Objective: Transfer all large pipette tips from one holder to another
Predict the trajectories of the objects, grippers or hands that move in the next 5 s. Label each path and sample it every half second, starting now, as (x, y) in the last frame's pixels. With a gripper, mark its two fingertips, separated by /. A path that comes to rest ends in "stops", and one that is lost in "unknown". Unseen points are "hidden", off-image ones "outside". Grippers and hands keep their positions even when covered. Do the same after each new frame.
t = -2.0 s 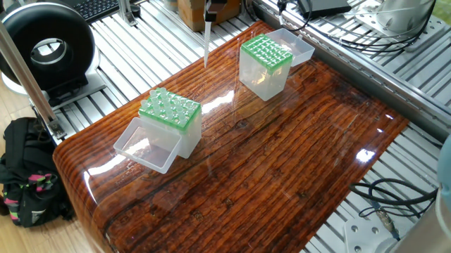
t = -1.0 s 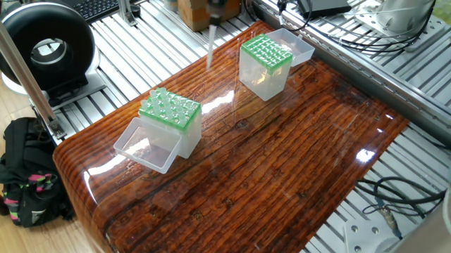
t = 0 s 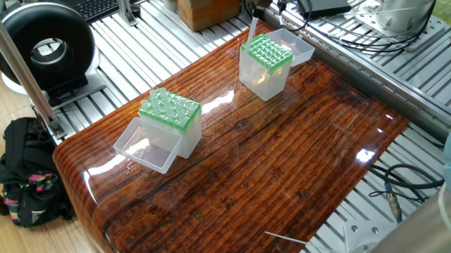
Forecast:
clear large pipette tip: (251, 36) (251, 36) (269, 33) (291, 30) (294, 28) (296, 28) (296, 29) (296, 29) (296, 30) (297, 33) (296, 34)
gripper: (255, 18)/(256, 17) (254, 25)/(254, 24) (265, 24)/(265, 23) (287, 17)/(287, 17) (301, 6)/(301, 6) (304, 8)/(304, 8) (303, 10)/(303, 10) (303, 11)/(303, 11) (303, 14)/(303, 14) stops

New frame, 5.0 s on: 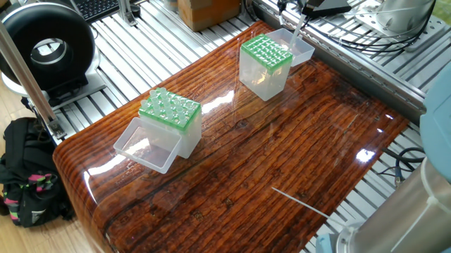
clear large pipette tip: (296, 34) (296, 34) (296, 34) (288, 36) (286, 45) (280, 67) stops
gripper: (302, 16)/(302, 16) (298, 17)/(299, 17) (295, 18)/(295, 17) (292, 18)/(293, 17) (292, 22)/(293, 15) (293, 24)/(294, 15) (292, 25)/(293, 17) (277, 34)/(279, 26) (260, 45)/(264, 37) (243, 55)/(247, 49) (232, 67)/(238, 61)

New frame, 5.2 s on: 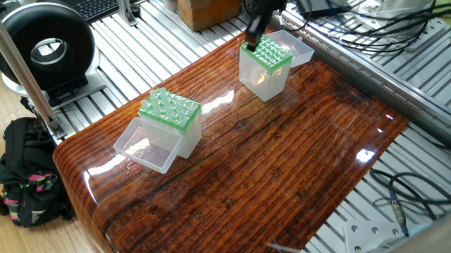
gripper: (228, 72)/(234, 66) (228, 74)/(232, 68) (229, 78)/(233, 67) (211, 92)/(216, 83) (185, 108)/(192, 100) (171, 115)/(179, 107) (172, 117)/(183, 107) (174, 116)/(184, 106) (175, 117)/(185, 108) (188, 121)/(198, 111) (183, 120)/(192, 110)

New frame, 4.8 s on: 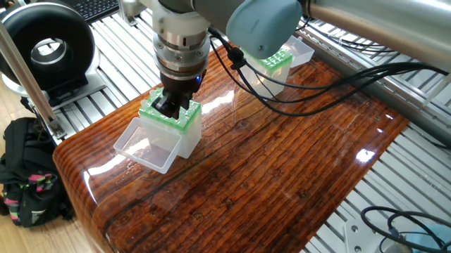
gripper: (189, 122)/(199, 112) (180, 119)/(190, 109) (173, 116)/(183, 106) (176, 117)/(186, 107) (176, 119)/(185, 109) (175, 121)/(184, 112) (177, 121)/(186, 112) (177, 123)/(186, 114) stops

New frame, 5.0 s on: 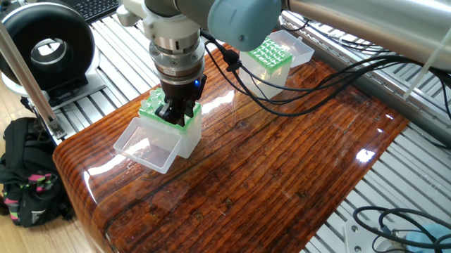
clear large pipette tip: (183, 132) (183, 132) (183, 132) (183, 132) (184, 133) (185, 133) (185, 133) (186, 131) (186, 130) (185, 124) (184, 115)
gripper: (180, 124)/(189, 115) (179, 124)/(187, 115) (178, 124)/(187, 115) (179, 122)/(185, 116) (182, 119)/(182, 118) (183, 118)/(183, 118) (182, 116)/(182, 116) (182, 111)/(182, 111) (181, 104)/(181, 103) (180, 96)/(180, 96) (180, 91)/(180, 90)

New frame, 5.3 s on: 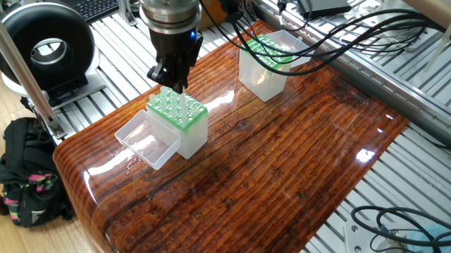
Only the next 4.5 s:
clear large pipette tip: (184, 110) (184, 110) (184, 110) (184, 110) (185, 108) (186, 104) (187, 100) (187, 100) (200, 92) (219, 85)
gripper: (180, 89)/(181, 89) (182, 88)/(183, 87) (185, 88)/(186, 88) (186, 86)/(186, 86) (184, 82)/(184, 82) (184, 82)/(184, 81) (183, 79)/(183, 79) (185, 78)/(186, 78) (196, 72)/(196, 72) (219, 62)/(219, 62)

